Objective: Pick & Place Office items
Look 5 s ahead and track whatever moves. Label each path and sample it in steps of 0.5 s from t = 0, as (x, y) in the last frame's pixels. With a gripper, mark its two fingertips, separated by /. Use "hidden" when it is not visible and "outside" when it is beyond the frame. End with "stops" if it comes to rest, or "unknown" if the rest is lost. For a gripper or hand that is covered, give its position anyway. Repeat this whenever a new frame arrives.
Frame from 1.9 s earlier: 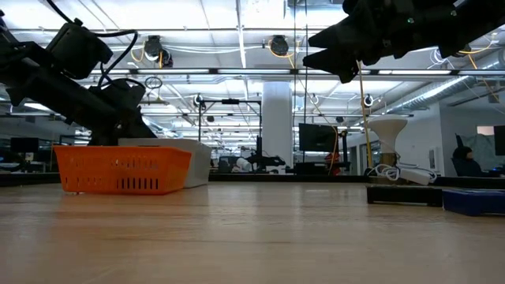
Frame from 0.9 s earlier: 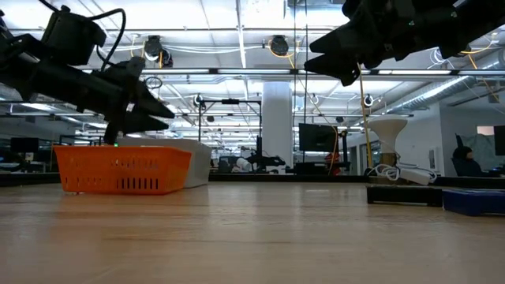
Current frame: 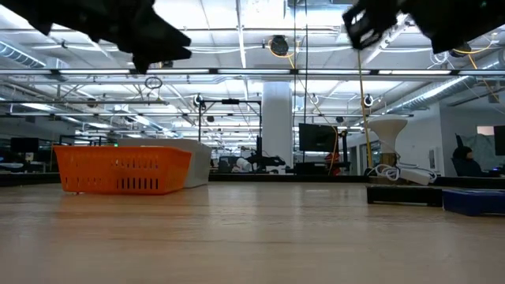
robot's left gripper: (193, 55)/(192, 44) (152, 63)/(151, 53) (146, 81)/(146, 72) stops

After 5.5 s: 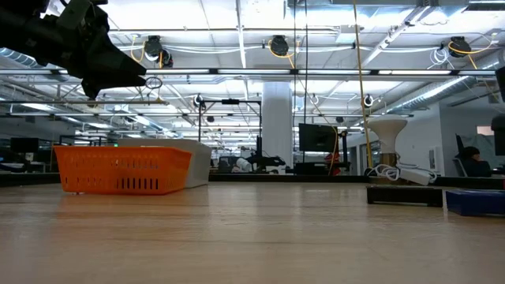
small red box: hidden hidden (499, 187) (500, 187) (501, 187) (502, 187) (503, 187) (503, 187) (503, 187) (487, 168) (462, 137)
robot's right gripper: outside outside outside/(488, 181) outside/(497, 186) outside outside outside outside outside outside outside

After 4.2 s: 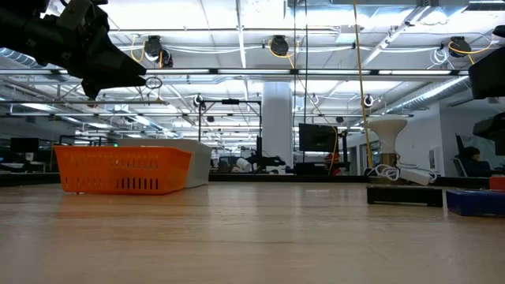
small red box: (503, 187) (477, 156) (452, 125) (427, 94) (387, 68) (361, 49) (335, 29) (336, 20) (336, 11) stops
robot's left gripper: (146, 81)/(146, 72) (146, 81)/(146, 72) (146, 81)/(146, 72) (146, 81)/(146, 72) (152, 62)/(153, 51) (164, 44)/(163, 30) (214, 51)/(215, 26) (302, 26)/outside (324, 13)/outside (324, 7)/outside (341, 8)/outside
robot's right gripper: outside outside outside (440, 99)/(419, 107) (365, 49)/(350, 66) (343, 30)/(329, 49) (341, 29)/(326, 48) (340, 4)/(324, 25) stops

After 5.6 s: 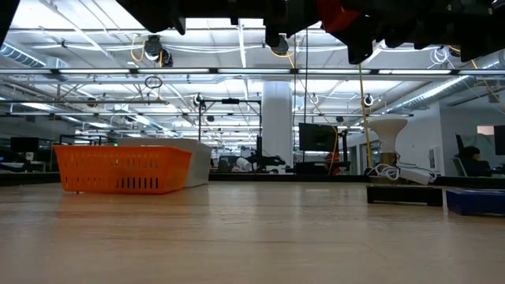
small red box: (338, 8) (338, 8) (337, 9) (337, 9) (336, 10) (323, 8) (303, 4) (282, 13) (236, 34) (186, 78) (178, 109)
robot's left gripper: (342, 6)/outside (342, 7)/outside (342, 6)/outside (342, 6)/outside (341, 8)/outside outside outside (301, 24)/(311, 7) (239, 24)/(248, 12) (190, 77)/(202, 68) (179, 119)/(194, 111)
robot's right gripper: (340, 2)/(324, 23) (340, 2)/(324, 23) (340, 3)/(324, 24) (340, 4)/(324, 25) (340, 6)/(324, 26) (347, 14)/(325, 41) (353, 27)/(335, 50) (358, 29)/(339, 51) (359, 33)/(340, 55) stops

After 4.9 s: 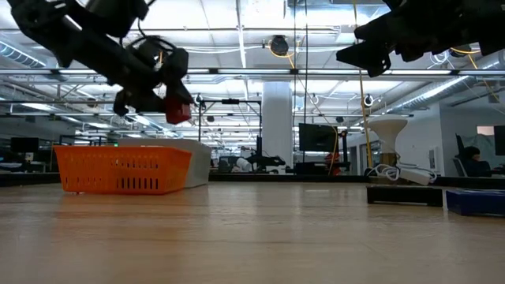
robot's left gripper: (179, 110)/(194, 101) (186, 143)/(201, 136) (180, 157)/(197, 151) (180, 158)/(199, 152) (180, 159)/(199, 152) (180, 159)/(199, 152) (181, 159)/(199, 152) (181, 160)/(200, 152) (177, 162)/(201, 152) (183, 149)/(206, 137) (197, 89)/(207, 64)

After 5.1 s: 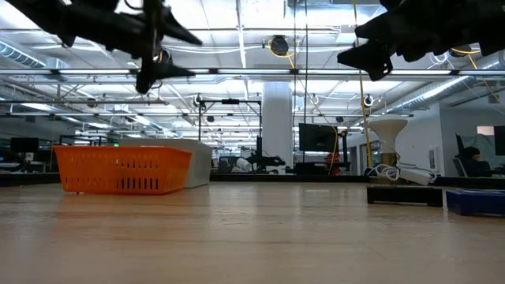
flat black box: (405, 195) (405, 195) (405, 195) (405, 195) (403, 195) (397, 195) (394, 194) (391, 192) (388, 189) (380, 181) (372, 174)
robot's left gripper: (197, 74)/(203, 46) (182, 14)/outside (160, 24)/outside (165, 34)/(151, 11) stops
robot's right gripper: (357, 33)/(340, 58) (376, 33)/(351, 67) (405, 104)/(383, 124) (429, 181)/(404, 182) (431, 197)/(403, 192) (407, 196)/(393, 193) (407, 197)/(395, 194) (400, 187)/(387, 186) (394, 183)/(382, 183) (391, 187)/(378, 189) (369, 131)/(357, 137)

